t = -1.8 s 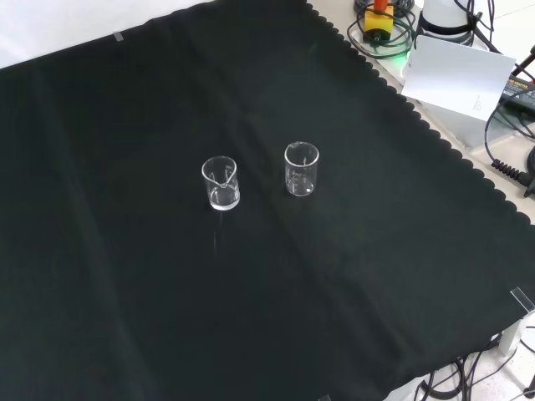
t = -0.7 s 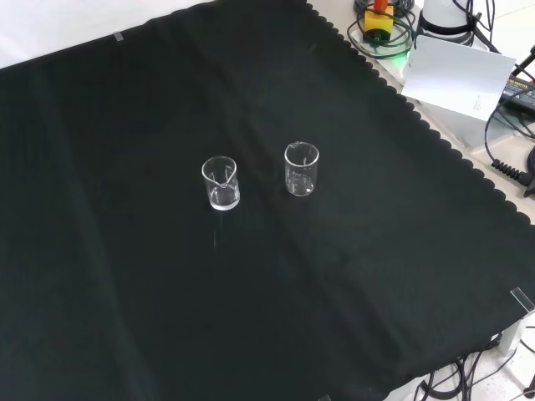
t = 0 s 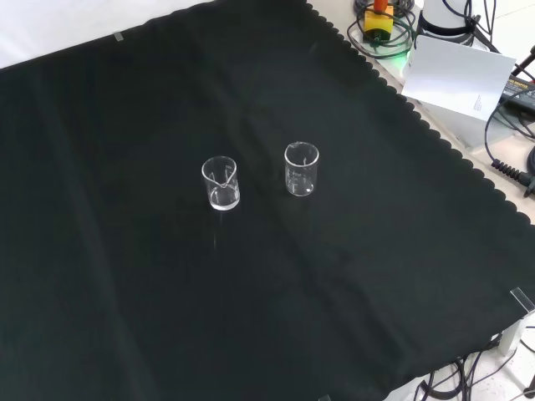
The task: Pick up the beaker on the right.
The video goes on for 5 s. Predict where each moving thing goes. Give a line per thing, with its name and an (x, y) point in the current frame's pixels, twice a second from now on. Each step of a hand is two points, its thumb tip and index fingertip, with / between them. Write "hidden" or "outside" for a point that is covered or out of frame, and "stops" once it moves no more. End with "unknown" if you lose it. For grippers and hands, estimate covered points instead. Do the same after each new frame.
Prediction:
white and black robot hand: outside (240, 55)/(176, 42) (238, 71)/(174, 61) (239, 102)/(176, 98) (240, 124)/(177, 124) (239, 138)/(177, 141) (240, 150)/(177, 157) (241, 161)/(178, 171) (240, 162)/(181, 173) stops

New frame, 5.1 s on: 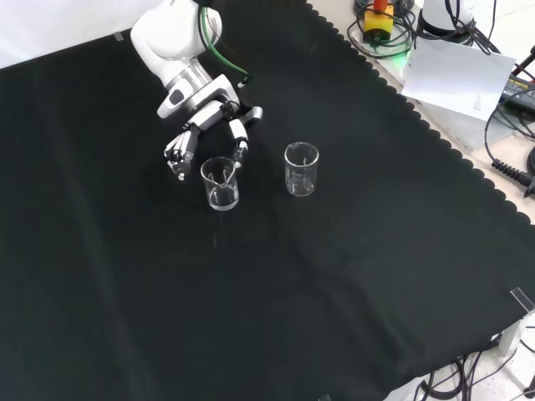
clear glass beaker: (220, 183) (220, 183) (220, 183) (220, 183) (220, 183) (220, 185) (225, 186) (231, 186) (228, 176) (227, 166) (229, 161)
white and black robot hand: (237, 165)/(181, 177) (238, 168)/(184, 180) (242, 167)/(187, 182) (242, 167)/(189, 183) (243, 170)/(190, 186) (244, 177)/(191, 192) (249, 182)/(199, 196) (256, 185)/(209, 196) (254, 177)/(204, 183) (255, 167)/(203, 173) (258, 162)/(206, 170)

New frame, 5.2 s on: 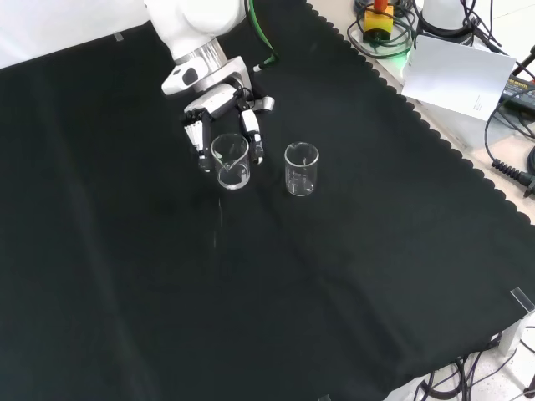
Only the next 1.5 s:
clear glass beaker: (231, 160) (226, 142) (228, 108) (250, 87)
white and black robot hand: (259, 161)/(207, 170) (254, 143)/(201, 150) (257, 110)/(204, 116) (278, 89)/(226, 97)

